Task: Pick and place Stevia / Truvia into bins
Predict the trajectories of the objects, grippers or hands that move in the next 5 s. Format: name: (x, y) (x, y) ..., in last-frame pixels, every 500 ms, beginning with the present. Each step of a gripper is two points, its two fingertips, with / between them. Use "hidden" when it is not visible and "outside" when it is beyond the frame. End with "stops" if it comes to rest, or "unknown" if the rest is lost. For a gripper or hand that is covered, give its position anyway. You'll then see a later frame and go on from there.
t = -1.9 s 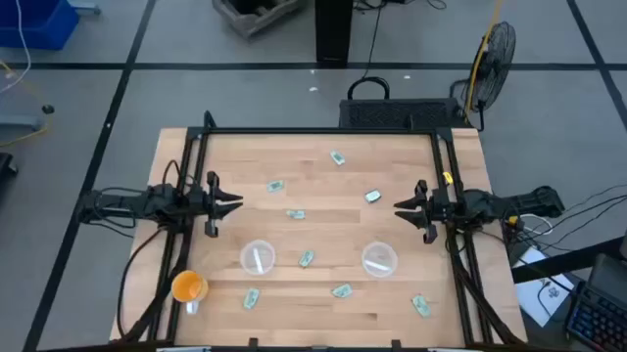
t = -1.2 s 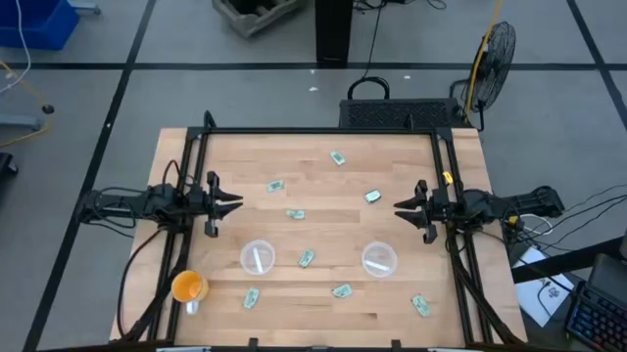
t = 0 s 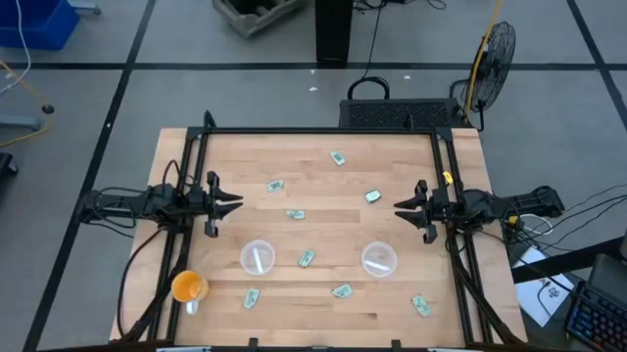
robot's left gripper: (243, 199)/(243, 204) (244, 199)/(244, 204) (242, 194)/(242, 199) (254, 193)/(254, 198) (257, 196)/(258, 201) (261, 194)/(262, 199) (261, 175)/(262, 180) (266, 179)/(267, 184) stops
robot's right gripper: (394, 215)/(393, 208) (394, 215)/(393, 208) (394, 214)/(394, 208) (395, 210)/(394, 205) (396, 197)/(397, 191) (398, 197)/(399, 189) (374, 180)/(377, 174) (367, 193)/(370, 187) (366, 207)/(368, 196) (370, 206)/(373, 197) (370, 192)/(371, 191)

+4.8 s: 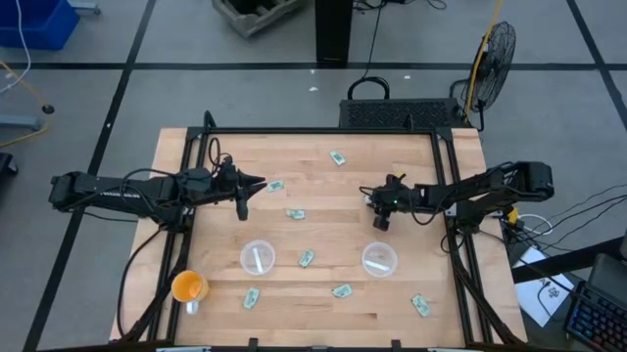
white and green sweetener packet: (372, 197) (373, 191) (374, 186) hidden hidden hidden hidden (360, 222) (371, 264) (374, 263) (377, 261)
robot's right gripper: (367, 202)/(369, 197) (368, 190)/(368, 190) (372, 191)/(373, 187) (371, 194)/(375, 185) (373, 190)/(377, 183) (374, 188)/(377, 184) (369, 182)/(369, 182) (349, 222)/(349, 222) (373, 272)/(372, 272) (381, 259)/(381, 259) (382, 256)/(382, 255)

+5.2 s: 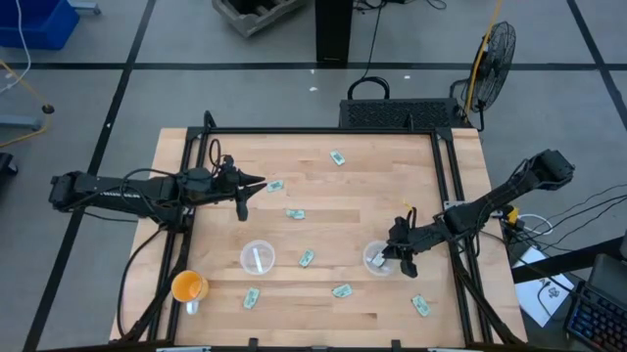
green sweetener packet: (275, 186) (275, 186) (275, 186) (275, 186) (275, 186) (275, 186) (276, 186) (277, 185) (283, 195) (265, 238) (259, 254)
robot's left gripper: (266, 179)/(267, 184) (266, 179)/(267, 184) (267, 176)/(269, 179) (275, 171)/(279, 174) (280, 182)/(286, 188) (278, 184)/(284, 190) (277, 183)/(280, 185) (282, 185)/(282, 185) (288, 192)/(288, 192) (266, 242)/(266, 242) (258, 256)/(258, 256)
robot's right gripper: (382, 257)/(382, 254) (373, 264)/(371, 259) (362, 212)/(363, 207) (361, 200)/(362, 195) (366, 187)/(368, 183) (366, 187)/(368, 183) (366, 187)/(368, 183) (366, 187)/(368, 183) (367, 188)/(369, 184) (366, 194)/(368, 190) (366, 194)/(368, 190)

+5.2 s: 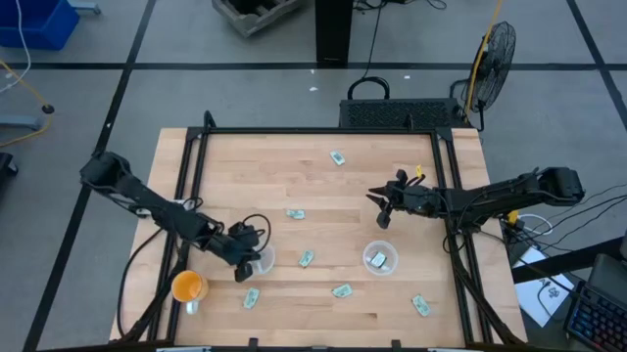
green sweetener packet: (296, 214) (296, 214) (296, 214) (296, 214) (296, 214) (296, 214) (296, 214) (296, 214) (297, 214) (298, 213) (281, 224)
robot's left gripper: (260, 258)/(260, 258) (262, 258)/(262, 259) (266, 261)/(267, 265) (271, 246)/(272, 249) (278, 211)/(281, 217) (284, 211)/(288, 214) (284, 208)/(288, 211) (287, 210)/(292, 213) (289, 210)/(292, 213) (291, 210)/(291, 211) (287, 214)/(287, 214)

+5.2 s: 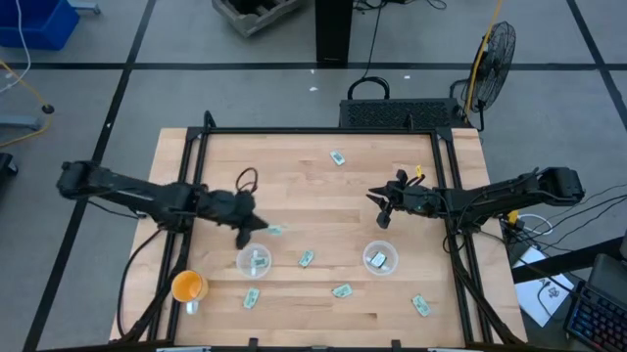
green sweetener packet: (272, 230) (255, 251) (251, 262) stops
robot's left gripper: (268, 227)/(268, 227) (246, 248)/(246, 248) (250, 260)/(250, 261) (250, 257)/(250, 261) (251, 256)/(251, 260) (253, 252)/(253, 256) (276, 240)/(275, 245) (284, 180)/(286, 185) (276, 154)/(279, 158) (279, 147)/(282, 150) (282, 149)/(285, 153)
robot's right gripper: (366, 194)/(368, 190) (366, 194)/(368, 190) (366, 194)/(368, 190) (366, 194)/(368, 190) (366, 194)/(368, 190) (366, 194)/(368, 190) (366, 192)/(368, 188) (348, 176)/(353, 165) (342, 174)/(348, 164) (335, 164)/(341, 154) (339, 167)/(345, 159)

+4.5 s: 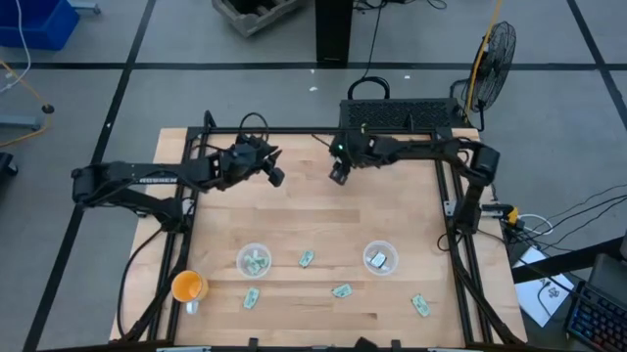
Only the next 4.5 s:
robot's right gripper: (335, 164)/(341, 154) (339, 167)/(345, 159) (339, 161)/(345, 153) (340, 159)/(345, 154) (341, 160)/(343, 158) (341, 161)/(341, 161) (339, 157)/(339, 156) (328, 150)/(335, 142) (333, 153)/(340, 146) (335, 158)/(342, 151)

